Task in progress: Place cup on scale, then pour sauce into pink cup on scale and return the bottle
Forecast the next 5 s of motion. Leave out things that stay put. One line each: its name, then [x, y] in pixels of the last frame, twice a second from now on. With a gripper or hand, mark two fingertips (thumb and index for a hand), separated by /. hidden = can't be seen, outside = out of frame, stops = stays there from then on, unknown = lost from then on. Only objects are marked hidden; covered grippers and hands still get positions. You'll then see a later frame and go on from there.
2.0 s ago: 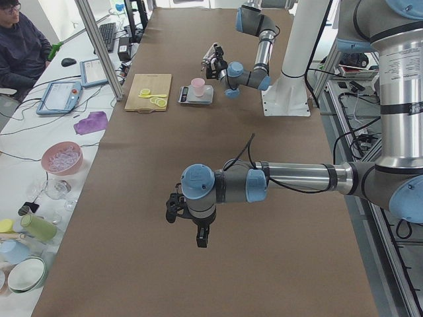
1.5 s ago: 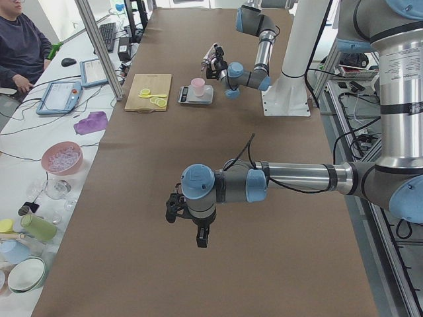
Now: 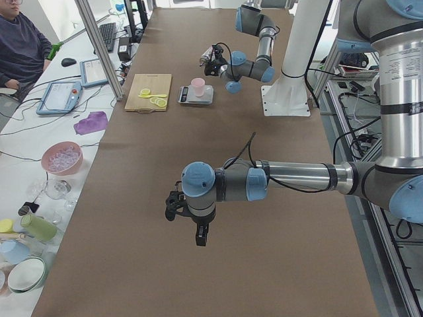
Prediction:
clear glass sauce bottle with metal spout: [208, 55] [208, 43] [208, 30] [206, 21] [199, 20] [193, 18] [190, 23] [189, 30] [188, 38] [191, 44] [192, 48]
human hand on the left: [20, 83]/[18, 89] outside outside outside outside [32, 86]/[30, 91] outside outside outside outside outside
robot's right gripper: [212, 57]/[214, 47] [210, 54]/[212, 43] [209, 46]/[210, 35] [207, 37]/[207, 26] [199, 35]/[198, 25] [195, 32]/[193, 23] [192, 37]/[190, 29] [191, 44]/[188, 37] [189, 50]/[188, 45] [192, 57]/[191, 52] [192, 61]/[191, 56]

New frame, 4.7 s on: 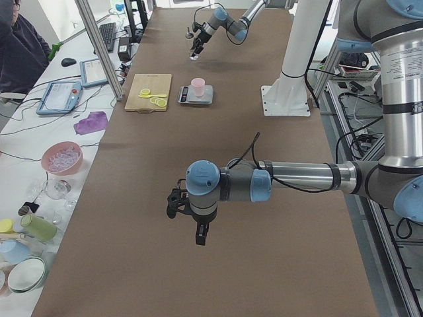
clear glass sauce bottle with metal spout: [192, 46] [192, 49] [193, 52] [195, 55] [197, 57] stops
robot's right gripper: [193, 58]/[191, 54] [192, 62]/[191, 57] [194, 66]/[193, 60] [195, 68]/[194, 62] [197, 69]/[196, 64] [198, 71]/[197, 65] [197, 70]/[197, 64] [198, 70]/[197, 63] [198, 69]/[198, 62] [203, 68]/[203, 61] [214, 67]/[213, 60]

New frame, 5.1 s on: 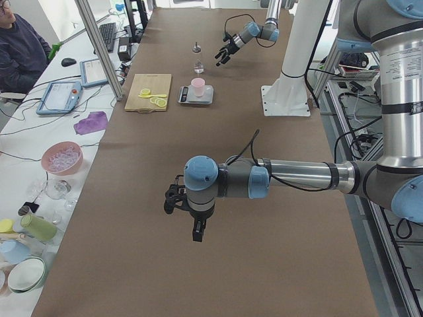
robot's left gripper: [200, 236]/[205, 212] [199, 235]/[205, 211] [200, 234]/[206, 210] [201, 235]/[206, 210] [202, 235]/[207, 210] [202, 236]/[207, 212] [203, 238]/[208, 213] [204, 238]/[208, 213] [204, 231]/[208, 207] stops
robot's right gripper: [216, 67]/[215, 61] [221, 59]/[220, 52] [214, 48]/[213, 41] [209, 29]/[207, 23] [205, 10]/[203, 5] [200, 7]/[198, 1] [203, 10]/[202, 5] [211, 10]/[211, 4] stops

